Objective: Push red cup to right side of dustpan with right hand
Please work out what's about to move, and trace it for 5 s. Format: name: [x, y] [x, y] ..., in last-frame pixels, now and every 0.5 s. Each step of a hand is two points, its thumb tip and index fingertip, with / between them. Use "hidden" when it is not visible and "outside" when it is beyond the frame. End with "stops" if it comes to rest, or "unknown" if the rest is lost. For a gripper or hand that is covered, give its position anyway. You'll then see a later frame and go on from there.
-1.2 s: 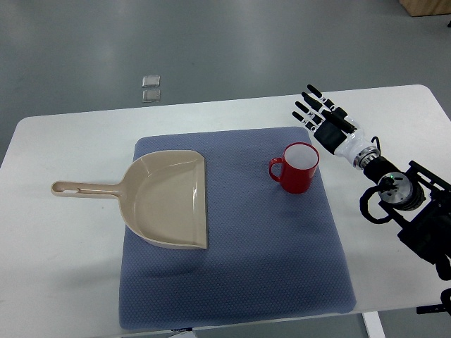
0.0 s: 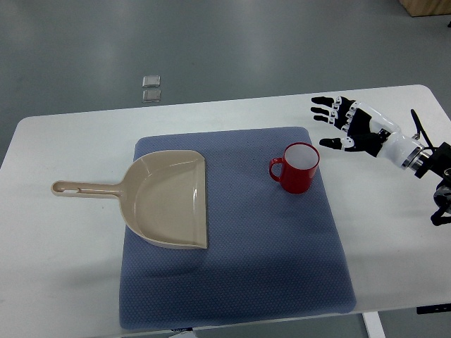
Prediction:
red cup: [297, 168] [297, 168] [297, 168] [297, 168] [294, 170] [282, 173] [271, 176] [259, 179] [249, 183] [241, 185] [236, 188]
right robot hand: [321, 142]/[312, 99] [311, 157]/[302, 116] [297, 164]/[290, 124] [292, 174]/[286, 135] [285, 182]/[281, 143] [272, 184]/[268, 145] [258, 186]/[255, 147] [245, 189]/[243, 149] [235, 192]/[232, 152] [227, 196]/[224, 155] [222, 198]/[219, 157]

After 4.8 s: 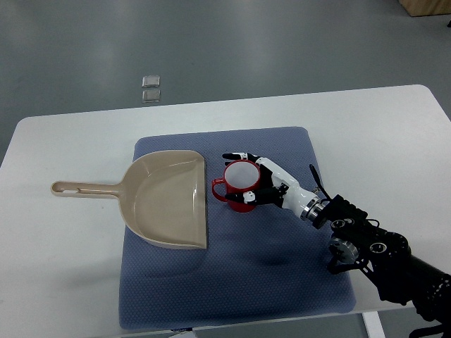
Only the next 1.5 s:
right robot hand: [225, 196]/[223, 156] [219, 195]/[216, 153] [238, 164]/[233, 125] [300, 125]/[283, 94]

